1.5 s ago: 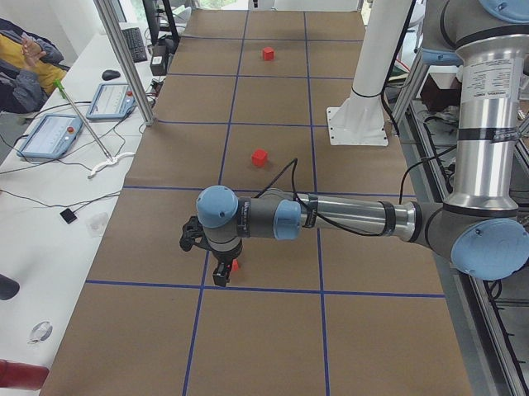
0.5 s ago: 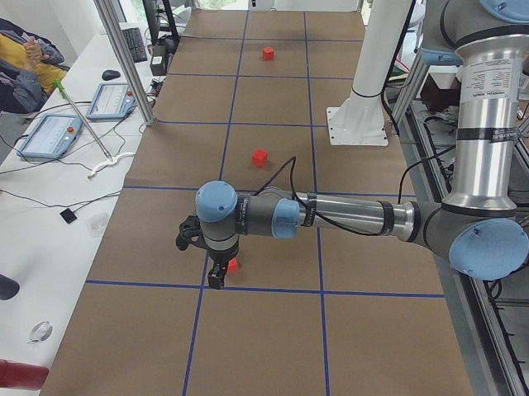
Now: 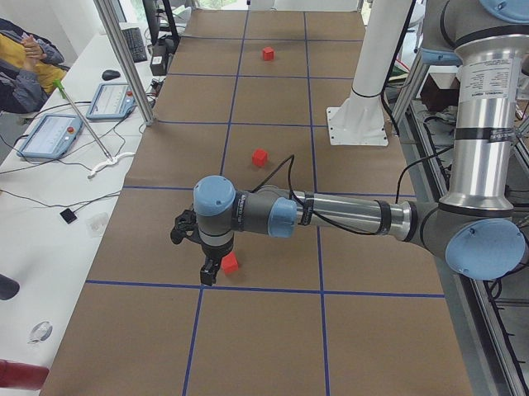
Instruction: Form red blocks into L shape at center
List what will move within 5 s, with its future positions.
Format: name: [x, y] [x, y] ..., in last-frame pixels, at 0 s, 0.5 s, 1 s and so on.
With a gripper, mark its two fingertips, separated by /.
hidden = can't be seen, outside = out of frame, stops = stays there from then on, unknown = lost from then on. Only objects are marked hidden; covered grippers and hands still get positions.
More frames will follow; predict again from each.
red block: [268, 54] [268, 54] [268, 54] [268, 54] [268, 54] [268, 54] [268, 55] [258, 60] [254, 71] [260, 90] [265, 109]
robot's left gripper: [204, 274]/[219, 248] [188, 259]/[207, 235] [184, 255]/[204, 232] [183, 253]/[203, 231] [182, 253]/[203, 230] [182, 252]/[203, 230] [183, 253]/[203, 230] [184, 254]/[204, 231] stops
robot's right gripper: [244, 4]/outside [242, 15]/[237, 8] [251, 41]/[246, 33] [266, 48]/[260, 41] [270, 53]/[265, 46] [270, 55]/[265, 48] [268, 55]/[265, 51] [256, 56]/[254, 51] [253, 75]/[253, 71] [260, 100]/[261, 94] [265, 115]/[266, 108]

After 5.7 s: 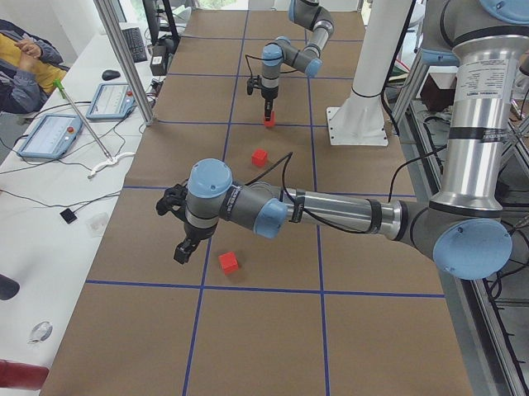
robot's left gripper: [185, 259]/[205, 236] [185, 259]/[205, 236] [185, 259]/[205, 236] [185, 260]/[205, 236] [183, 255]/[203, 232] [186, 228]/[208, 210] [214, 182]/[229, 164] [246, 155]/[257, 139] [255, 160]/[265, 145] [250, 161]/[260, 147] [251, 162]/[260, 149]
robot's right gripper: [267, 121]/[268, 114] [268, 122]/[269, 115] [268, 122]/[269, 114] [268, 122]/[269, 113] [257, 114]/[259, 103] [237, 82]/[237, 72] [232, 41]/[230, 33] [248, 27]/[246, 18] stops

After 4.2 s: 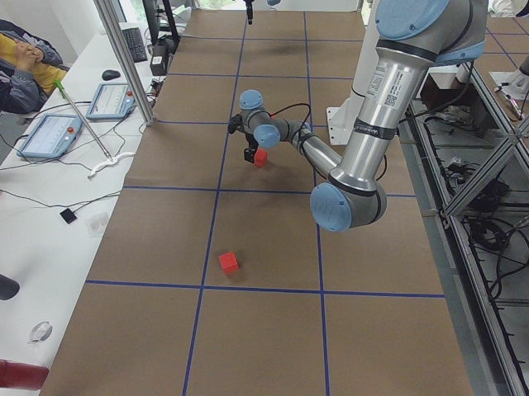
red block: [260, 158] [260, 158] [260, 158] [259, 158] [259, 158] [257, 151] [255, 139] [250, 125] [247, 115] [252, 114] [254, 114]
robot's left gripper: [252, 162]/[262, 147] [251, 162]/[260, 148] [252, 163]/[261, 149] [253, 163]/[262, 151] [255, 161]/[261, 152] [256, 160]/[261, 152] [254, 147]/[259, 139] [245, 126]/[250, 119] [246, 116]/[249, 109] [251, 116]/[253, 109] [252, 117]/[254, 110]

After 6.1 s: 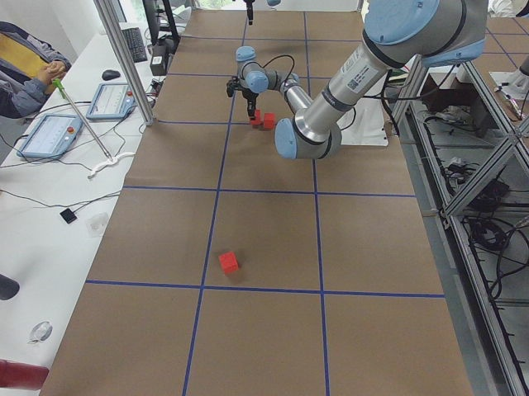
robot's left gripper: [253, 120]/[254, 112] [254, 121]/[255, 114] [255, 121]/[256, 114] [255, 122]/[256, 114] [255, 122]/[256, 115] [255, 122]/[256, 115] [255, 122]/[256, 114] [255, 121]/[256, 114] [255, 122]/[257, 113] [253, 118]/[255, 105] [251, 131]/[257, 117]

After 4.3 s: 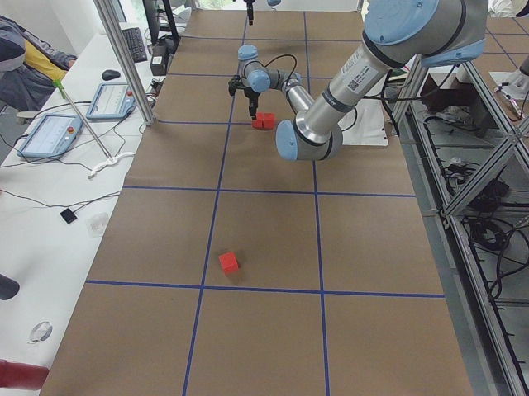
robot's left gripper: [255, 120]/[256, 110] [252, 122]/[256, 109] [244, 162]/[257, 149] [232, 210]/[252, 198] [222, 247]/[244, 236] [225, 264]/[246, 252] [224, 265]/[246, 252] [221, 265]/[243, 253] [218, 266]/[239, 254] [217, 269]/[238, 256] [219, 270]/[238, 259]

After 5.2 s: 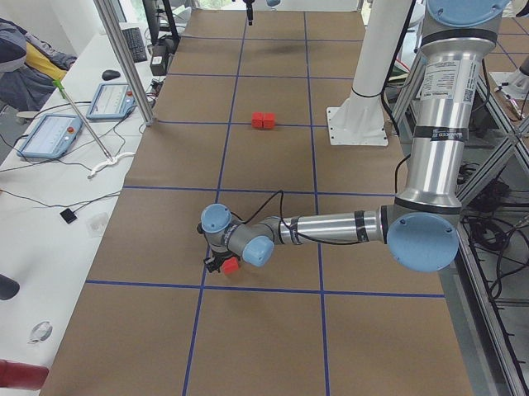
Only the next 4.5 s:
red block: [229, 265] [223, 253] [217, 241] [212, 211] [211, 171] [224, 156] [238, 140] [249, 128] [253, 126] [256, 125]
robot's left gripper: [221, 269]/[238, 260] [224, 269]/[240, 261] [219, 258]/[233, 252] [198, 214]/[213, 211] [204, 170]/[218, 168] [219, 153]/[232, 153] [238, 135]/[249, 135] [244, 129]/[256, 129] [249, 127]/[260, 127] [252, 127]/[263, 127]

